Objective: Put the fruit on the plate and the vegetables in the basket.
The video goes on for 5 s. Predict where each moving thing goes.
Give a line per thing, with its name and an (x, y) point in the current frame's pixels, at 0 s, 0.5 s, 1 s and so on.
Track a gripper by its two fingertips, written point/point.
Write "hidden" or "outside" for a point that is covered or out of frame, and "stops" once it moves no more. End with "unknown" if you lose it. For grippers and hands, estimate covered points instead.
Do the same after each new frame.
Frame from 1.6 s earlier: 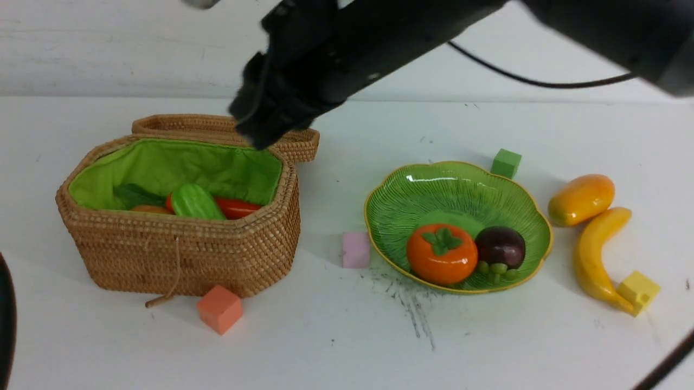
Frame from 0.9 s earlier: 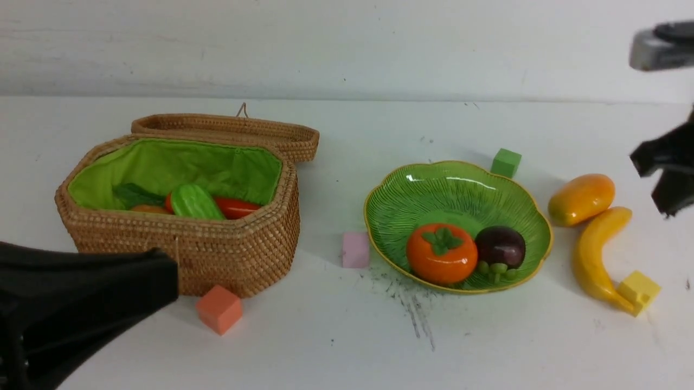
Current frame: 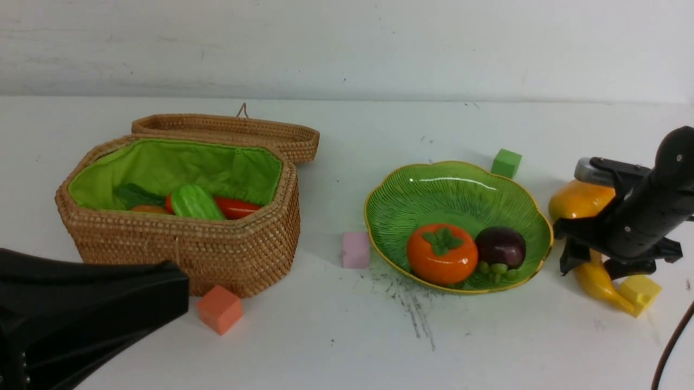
yellow banana: (595, 260) (602, 253) (521, 194) (473, 199) (435, 209) (418, 213) stops
orange mango: (581, 202) (576, 193) (585, 198) (595, 204) (594, 203) (595, 203) (595, 204) (596, 204) (567, 201) (518, 194) (495, 197)
robot's left gripper: (179, 281)/(179, 281) (176, 280)/(176, 281) (165, 264)/(165, 264) (163, 263)/(164, 264) (163, 262)/(165, 264) (160, 250)/(161, 252) (151, 225)/(153, 226) (150, 223)/(152, 225) (149, 221)/(152, 224) (141, 202)/(144, 204) (149, 226)/(152, 229)
robot's right gripper: (562, 267)/(602, 274) (570, 265)/(596, 270) (503, 164)/(528, 168) (449, 208)/(471, 208) (454, 194)/(490, 191) (571, 165)/(621, 171) (583, 179)/(625, 200) (570, 205)/(610, 225) (568, 204)/(605, 218) (505, 178)/(546, 183) (463, 197)/(511, 199)

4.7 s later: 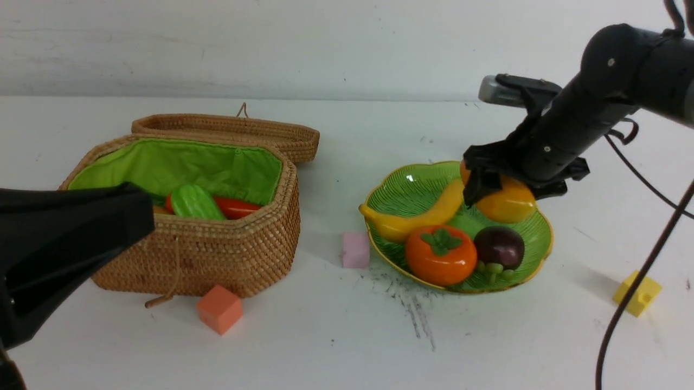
orange mango: (499, 192) (493, 200) (486, 209) stops
robot's left gripper: (142, 205)/(145, 207) (151, 233)/(154, 236) (151, 235)/(155, 239) (126, 219)/(126, 219) (44, 347)/(44, 347) (75, 363)/(75, 363) stops
robot's right gripper: (471, 198)/(510, 200) (466, 196)/(511, 198) (483, 193)/(510, 194) (522, 199)/(534, 199) (633, 252)/(635, 252) outside outside outside outside outside outside

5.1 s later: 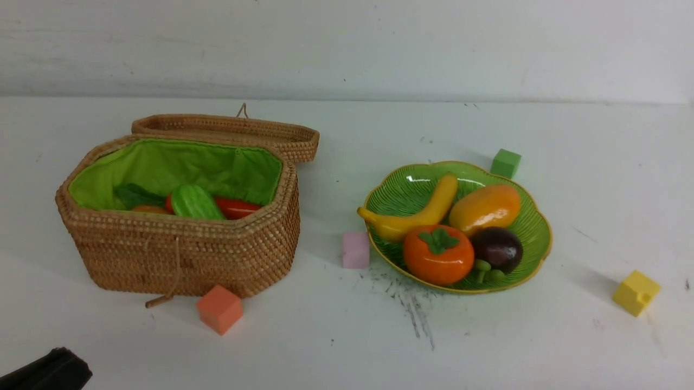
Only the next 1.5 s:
robot's left gripper: (75, 363)/(76, 364) (2, 333)/(2, 333) outside outside

